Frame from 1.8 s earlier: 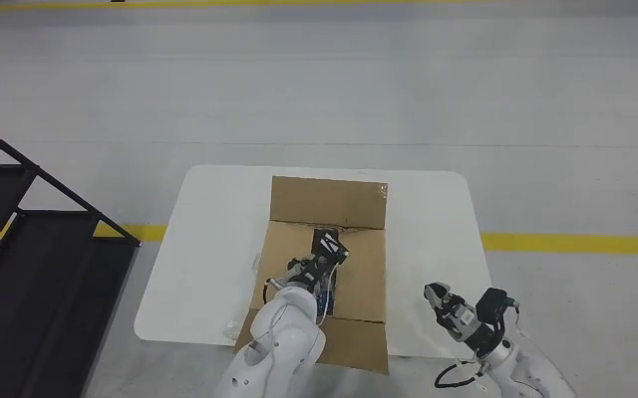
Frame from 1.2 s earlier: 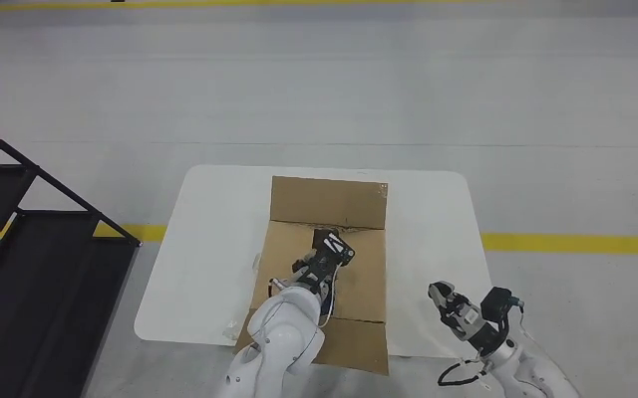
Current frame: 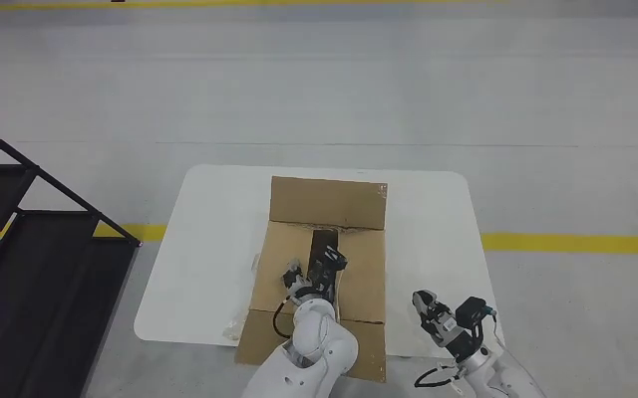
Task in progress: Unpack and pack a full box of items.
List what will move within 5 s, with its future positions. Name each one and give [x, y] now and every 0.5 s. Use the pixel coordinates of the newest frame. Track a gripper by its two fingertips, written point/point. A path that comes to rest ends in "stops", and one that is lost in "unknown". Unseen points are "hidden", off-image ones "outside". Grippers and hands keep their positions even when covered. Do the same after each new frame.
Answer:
brown cardboard box: [320, 277] [321, 278] [323, 280] [325, 281] [325, 281] [325, 281] [325, 281] [325, 281] [323, 279] [337, 280] [350, 280]
clear plastic water bottle: hidden hidden hidden [326, 294] [326, 294] [326, 294] [326, 294] [326, 294] [324, 292] [338, 292] [353, 292]
right gripper: [414, 296]/[421, 293] [417, 292]/[424, 289] [420, 288]/[427, 285] [431, 276]/[438, 272] [426, 275]/[433, 271] [424, 280]/[431, 276] [425, 283]/[432, 279] [424, 284]/[431, 280] [423, 284]/[430, 280] [421, 281]/[428, 277] [420, 279]/[427, 275]

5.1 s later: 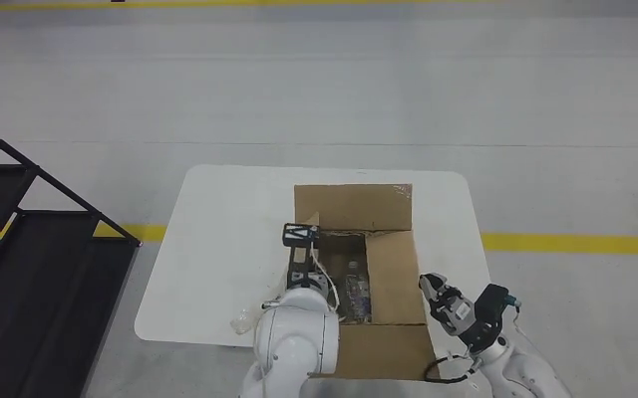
left gripper: [299, 260]/[312, 265] [296, 255]/[309, 260] [283, 250]/[305, 256] [256, 242]/[299, 250] [232, 240]/[288, 250] [215, 245]/[271, 261] [229, 227]/[285, 238] [259, 217]/[316, 232] [291, 238]/[338, 259] [308, 259]/[344, 272] [309, 262]/[338, 274]
right gripper: [420, 279]/[427, 275] [414, 268]/[420, 264] [402, 269]/[408, 265] [397, 270]/[403, 266] [396, 271]/[402, 267] [400, 272]/[406, 268] [419, 266]/[425, 262] [428, 271]/[434, 267] [410, 265]/[416, 261] [407, 267]/[413, 263] [404, 269]/[410, 265]

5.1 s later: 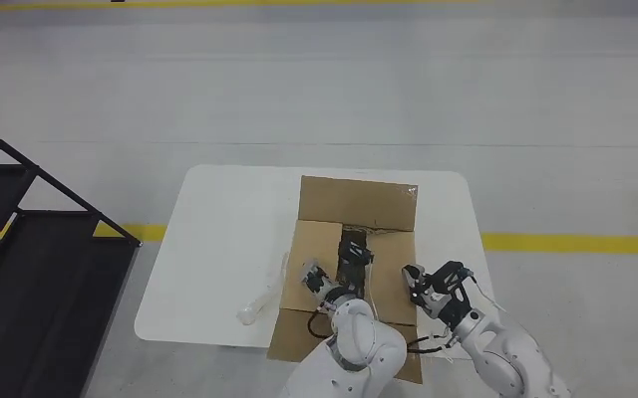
brown cardboard box: [351, 277] [350, 276] [358, 273] [366, 271] stops
left gripper: [308, 262]/[336, 275] [320, 260]/[331, 269] [309, 256]/[322, 263] [297, 252]/[313, 258] [263, 250]/[294, 258] [225, 250]/[276, 261] [228, 247]/[280, 256] [252, 223]/[311, 230] [335, 241]/[395, 247] [366, 254]/[427, 260] [365, 253]/[419, 256]
right gripper: [403, 270]/[409, 266] [404, 268]/[410, 264] [403, 263]/[409, 259] [402, 259]/[408, 255] [401, 258]/[407, 254] [401, 257]/[407, 253] [409, 255]/[415, 251] [436, 250]/[443, 246] [450, 264]/[457, 261] [441, 272]/[448, 269] [431, 277]/[438, 274]

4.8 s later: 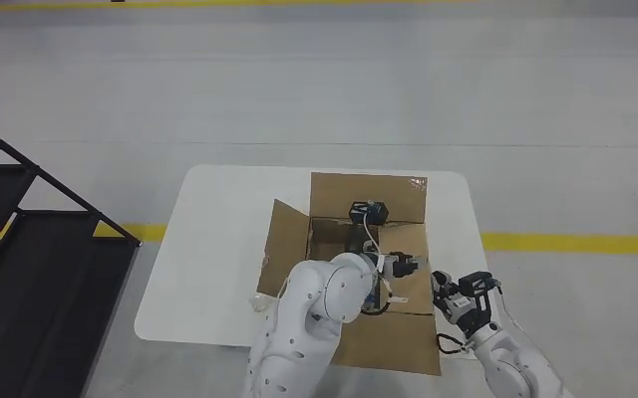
brown cardboard box: [365, 269] [363, 269] [360, 268] [358, 266] [354, 263] [354, 263] [354, 263] [354, 263] [353, 261] [352, 257] [350, 255]
clear plastic water bottle: [361, 283] [359, 283] [356, 281] [353, 279] [348, 276] [348, 276] [348, 276] [348, 276] [348, 274] stops
white and black pipe fitting: hidden [330, 289] hidden hidden hidden [319, 278] [319, 278] hidden [319, 277] stops
left gripper: [366, 251]/[427, 262] [364, 257]/[408, 247] [371, 267]/[412, 258] [386, 270]/[423, 258] [426, 273]/[461, 261] [450, 281]/[489, 279] [402, 256]/[444, 265] [322, 212]/[375, 237] [297, 200]/[352, 229] [297, 200]/[353, 229] [287, 199]/[342, 229]
right gripper: [432, 277]/[439, 273] [430, 279]/[437, 276] [425, 280]/[432, 277] [423, 281]/[430, 278] [447, 281]/[454, 278] [487, 281]/[496, 280] [485, 272]/[495, 273] [462, 263]/[476, 261] [448, 262]/[463, 260] [448, 250]/[462, 246] [456, 239]/[483, 234]

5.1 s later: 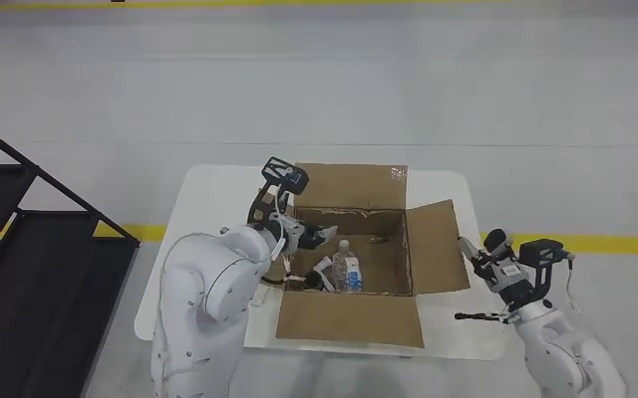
left gripper: [282, 198]/[337, 229] [219, 196]/[273, 228] [170, 193]/[227, 221] [170, 193]/[227, 221] [170, 193]/[227, 221] [170, 193]/[227, 221] [170, 193]/[227, 221] [170, 193]/[227, 221] [164, 194]/[221, 220] [147, 195]/[205, 218] [145, 194]/[203, 217]
right gripper: [460, 238]/[493, 233] [422, 252]/[472, 228] [406, 248]/[415, 242] [388, 244]/[398, 237] [374, 241]/[384, 234] [370, 244]/[384, 236] [356, 256]/[377, 244] [343, 262]/[366, 250] [334, 266]/[359, 254] stops

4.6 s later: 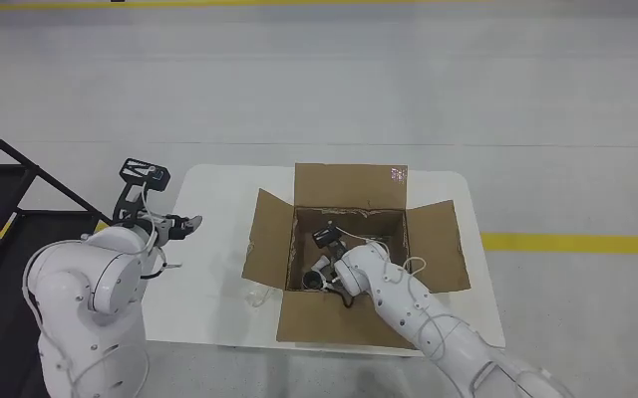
right gripper: [333, 266]/[358, 255] [331, 265]/[356, 255] [329, 265]/[354, 255] [332, 259]/[355, 249] [344, 258]/[364, 245] [339, 263]/[363, 248] [332, 265]/[357, 251] stops

